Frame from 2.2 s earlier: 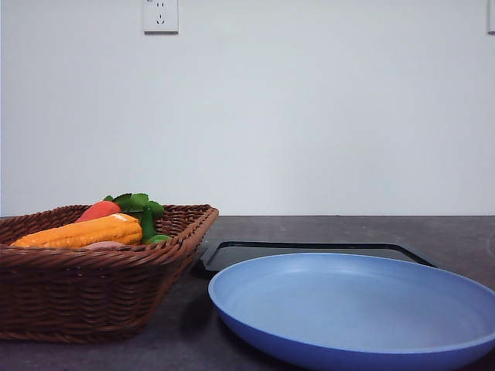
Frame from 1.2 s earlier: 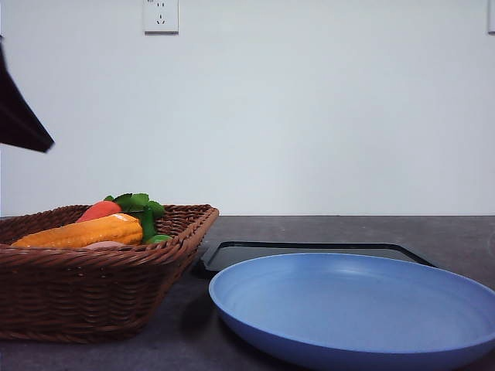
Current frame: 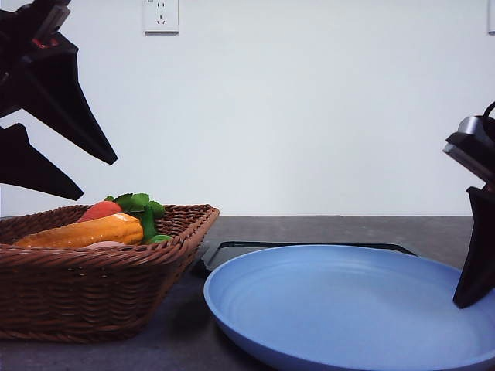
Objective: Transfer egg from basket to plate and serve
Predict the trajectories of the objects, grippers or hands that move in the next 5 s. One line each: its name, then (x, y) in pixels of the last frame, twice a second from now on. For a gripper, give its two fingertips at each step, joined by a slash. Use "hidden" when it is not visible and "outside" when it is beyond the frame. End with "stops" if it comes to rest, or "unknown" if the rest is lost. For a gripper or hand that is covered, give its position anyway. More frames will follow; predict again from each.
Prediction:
brown egg: (106, 265) (106, 265) (106, 265) hidden hidden (313, 179) (307, 230) (294, 249) (349, 239) (314, 229) (307, 234)
blue plate: (358, 312) (384, 279) (392, 267) (389, 266) (380, 259) (375, 256) (379, 262) (384, 267) (361, 236) (330, 229) (329, 235)
robot's left gripper: (89, 193)/(113, 167) (89, 228)/(129, 207) (94, 293)/(134, 285) (108, 276)/(126, 272) (249, 121)/(265, 105) (325, 240)/(347, 240) (315, 244)/(355, 246) (259, 39)/(291, 18) outside outside outside
robot's right gripper: (457, 304)/(457, 304) (489, 249)/(489, 249) (493, 248)/(493, 248) (493, 248)/(493, 248) (486, 246)/(486, 246) (483, 244)/(483, 244) (487, 249)/(487, 249) outside (434, 235)/(434, 235) (395, 241)/(396, 242) (391, 236)/(405, 247)

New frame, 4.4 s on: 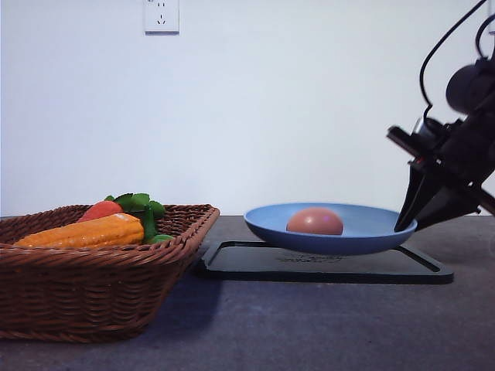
brown egg: (315, 228) (308, 234) (301, 239) (298, 243) (305, 243) (300, 243) (303, 243) stops
blue plate: (330, 228) (329, 235) (329, 241) (328, 246) stops
robot's left gripper: outside outside outside (64, 75)/(64, 75) (15, 96)/(15, 96) (10, 91)/(10, 91) outside outside outside outside outside
robot's right gripper: (396, 234)/(396, 234) (389, 239)/(403, 249) (428, 167)/(430, 169) (410, 90)/(410, 90) (428, 101)/(428, 101) (433, 84)/(433, 84) stops

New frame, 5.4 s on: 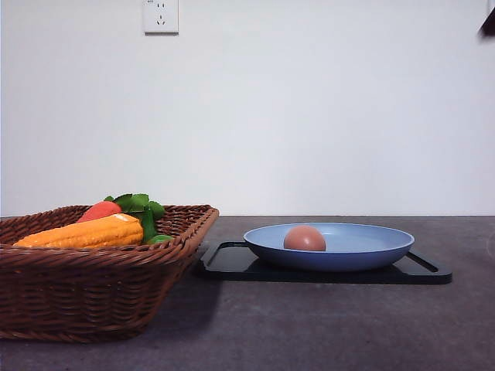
robot's right gripper: (481, 33)/(481, 33) outside outside outside stops

